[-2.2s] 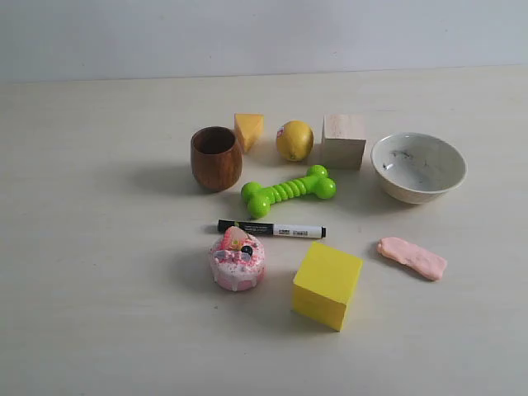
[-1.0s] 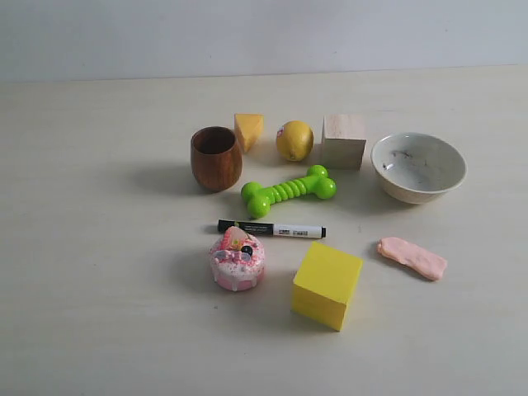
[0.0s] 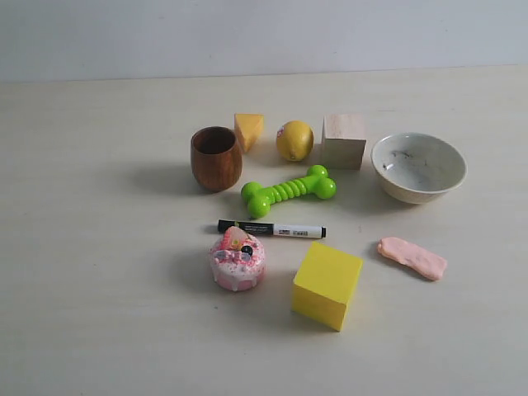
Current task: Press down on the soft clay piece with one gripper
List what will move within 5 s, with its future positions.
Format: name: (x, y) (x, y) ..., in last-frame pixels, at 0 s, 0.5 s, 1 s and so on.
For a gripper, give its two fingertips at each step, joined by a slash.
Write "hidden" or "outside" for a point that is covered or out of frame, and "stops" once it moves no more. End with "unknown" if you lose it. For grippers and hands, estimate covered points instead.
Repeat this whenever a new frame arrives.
black gripper: outside outside (473, 144)/(476, 146) (450, 181)/(456, 184) (427, 219)/(436, 222) (396, 223)/(405, 226) (407, 240)/(416, 243) (420, 245)/(429, 248) (419, 247)/(427, 251) (410, 252)/(419, 256) (399, 259)/(408, 263)

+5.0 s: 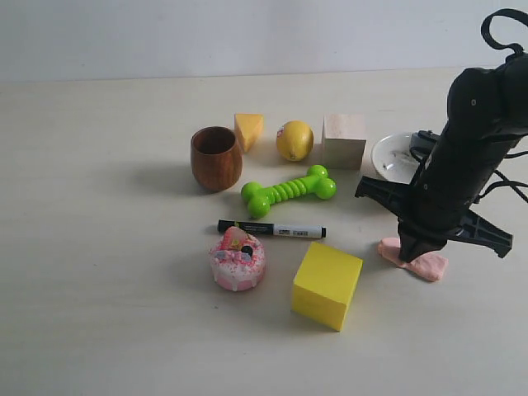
black gripper: (399, 259)/(408, 263) (397, 261)/(406, 264) (396, 262)/(405, 265) (395, 262)/(404, 266) (395, 263)/(405, 266) (399, 260)/(408, 263) (403, 251)/(412, 254) (409, 211)/(419, 214) (448, 91)/(458, 94) outside outside

